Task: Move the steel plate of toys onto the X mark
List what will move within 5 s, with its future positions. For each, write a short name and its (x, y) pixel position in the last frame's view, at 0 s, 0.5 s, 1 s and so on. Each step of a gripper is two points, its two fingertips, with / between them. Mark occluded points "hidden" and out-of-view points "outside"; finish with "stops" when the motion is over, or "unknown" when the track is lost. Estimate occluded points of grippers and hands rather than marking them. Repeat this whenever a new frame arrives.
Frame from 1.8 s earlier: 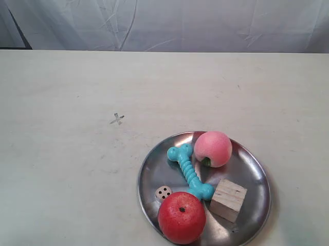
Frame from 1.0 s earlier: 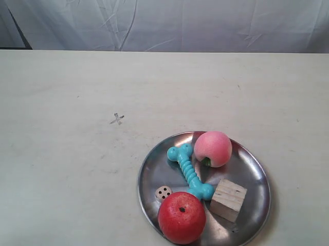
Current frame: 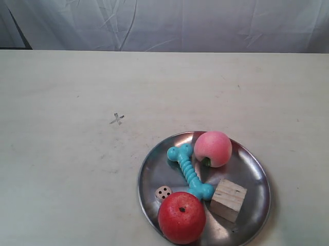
robot's left gripper: outside outside (24, 51)/(24, 51) (116, 114)/(117, 114) (120, 139)/(120, 139) (83, 43)/(84, 43) outside (44, 67)/(44, 67) (105, 154)/(105, 154) (112, 156)/(121, 152) (134, 177)/(148, 172)
robot's right gripper: outside outside outside (276, 153)/(276, 153) (285, 156)/(285, 156) (282, 152)/(282, 152) (289, 131)/(289, 131) (293, 143)/(293, 143) (280, 182)/(280, 182) (270, 176)/(292, 183) (269, 172)/(292, 180)

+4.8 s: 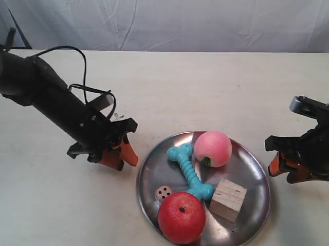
round steel plate of toys: (204, 189) (204, 189) (203, 188) (171, 170) (132, 147) (100, 129) (100, 131) stops
robot's left gripper: (126, 169)/(140, 163) (136, 181)/(150, 177) (151, 184)/(158, 182) (133, 135)/(135, 134) (82, 95)/(86, 94) (53, 121)/(58, 120) (52, 116)/(66, 115) (51, 106)/(65, 104) (45, 58)/(45, 58) outside outside
robot's right gripper: (269, 172)/(292, 179) (263, 181)/(286, 190) (260, 191)/(267, 195) (235, 140)/(236, 141) (179, 113)/(181, 114) (150, 135)/(152, 136) (144, 133)/(157, 138) (156, 116)/(174, 121) (182, 91)/(182, 91) (209, 54)/(210, 53) (242, 75)/(242, 74)

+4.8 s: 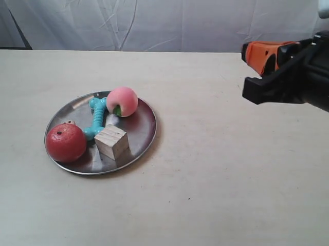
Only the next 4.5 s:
robot's right gripper: (243, 50)/(243, 50) (235, 102)/(236, 102) (235, 103)/(235, 103) (275, 71)/(275, 71) (289, 102)/(290, 102) outside outside stops

